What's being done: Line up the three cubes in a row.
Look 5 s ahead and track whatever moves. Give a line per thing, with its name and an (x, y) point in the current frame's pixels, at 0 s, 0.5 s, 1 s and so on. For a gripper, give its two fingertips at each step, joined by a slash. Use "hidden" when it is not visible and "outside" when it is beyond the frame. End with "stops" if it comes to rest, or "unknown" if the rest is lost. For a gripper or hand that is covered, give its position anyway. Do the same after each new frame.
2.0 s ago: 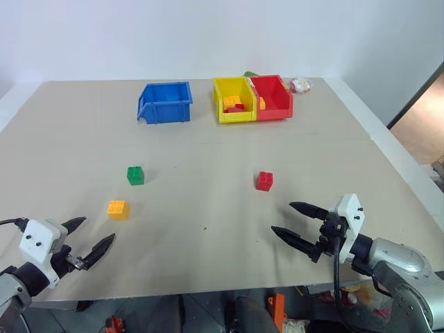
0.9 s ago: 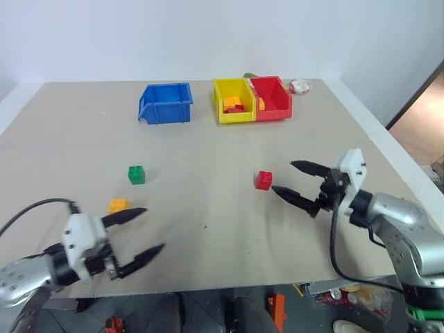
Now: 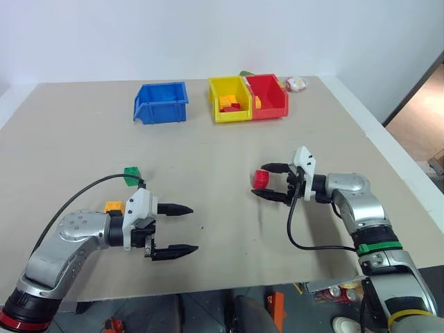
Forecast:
red cube: (263, 180) (260, 180) (253, 186) (245, 199) (240, 207) stops
green cube: (132, 176) (132, 176) (132, 176) (132, 176) (132, 176) (132, 176) (132, 176) (132, 176) (132, 176) (139, 171) (176, 179)
left gripper: (194, 211)/(199, 247) (195, 211)/(201, 248) (193, 210)/(200, 247) (187, 211)/(195, 248) (171, 203)/(184, 236) (114, 158)/(144, 173) (111, 161)/(142, 164) (118, 164)/(145, 165) (126, 169)/(143, 168) (133, 164)/(151, 165) (175, 169)/(191, 184)
right gripper: (261, 167)/(250, 190) (256, 169)/(249, 185) (250, 176)/(245, 190) (239, 189)/(238, 205) (232, 191)/(235, 214) (232, 163)/(233, 197) (229, 166)/(229, 200) (227, 165)/(228, 199) (227, 164)/(228, 198) (228, 163)/(229, 198) (231, 162)/(231, 198)

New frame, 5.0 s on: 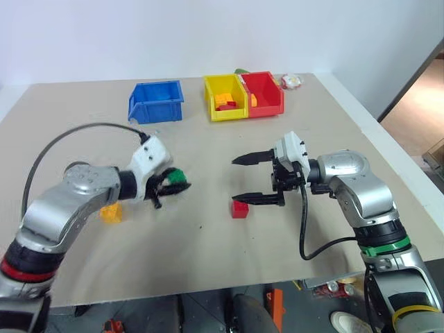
green cube: (176, 179) (185, 207) (203, 209) (207, 211) stops
yellow cube: (114, 211) (114, 211) hidden (114, 211) (114, 211) (114, 211) (114, 211) (114, 211) (114, 211) (114, 211) (130, 205)
left gripper: (175, 169)/(191, 184) (196, 200)/(197, 216) (214, 202)/(215, 217) (218, 204)/(220, 219) (218, 205)/(220, 221) (207, 198)/(209, 225) (178, 169)/(187, 198) (132, 150)/(157, 168) (97, 181)/(130, 185) (99, 201)/(128, 201) (122, 199)/(146, 202)
right gripper: (231, 162)/(231, 198) (235, 164)/(234, 198) (239, 169)/(239, 202) (241, 170)/(241, 203) (242, 171)/(242, 205) (242, 172)/(243, 206) (243, 172)/(244, 206) (242, 171)/(244, 206) (236, 173)/(240, 207) (238, 175)/(243, 209) (240, 175)/(245, 209)

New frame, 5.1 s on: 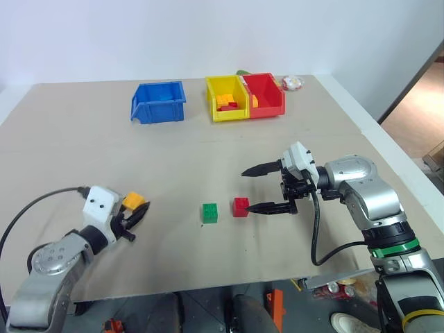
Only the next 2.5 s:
yellow cube: (135, 203) (160, 218) (171, 217) (175, 218) stops
left gripper: (127, 197)/(151, 201) (168, 211)/(174, 226) (182, 212)/(183, 226) (186, 212)/(186, 230) (185, 202)/(185, 234) (168, 163)/(178, 192)
right gripper: (241, 175)/(245, 209) (241, 172)/(245, 207) (240, 171)/(243, 205) (241, 172)/(243, 205) (243, 172)/(245, 206) (255, 160)/(252, 192)

